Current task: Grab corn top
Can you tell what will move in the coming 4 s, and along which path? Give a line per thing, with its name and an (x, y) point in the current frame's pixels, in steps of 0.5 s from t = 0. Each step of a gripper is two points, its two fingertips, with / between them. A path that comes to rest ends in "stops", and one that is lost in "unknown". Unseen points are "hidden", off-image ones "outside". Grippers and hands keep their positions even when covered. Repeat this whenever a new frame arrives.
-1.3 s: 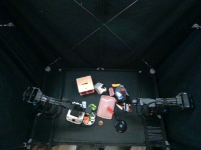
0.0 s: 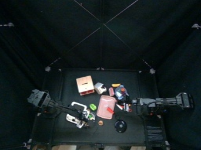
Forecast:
robot's left gripper: (89, 119)/(86, 125) (90, 120)/(86, 125) (92, 118)/(89, 123) (92, 118)/(90, 122) (93, 117)/(89, 123) (94, 117)/(90, 124) (94, 118)/(91, 123) (94, 117)/(91, 122) (93, 116)/(90, 121)

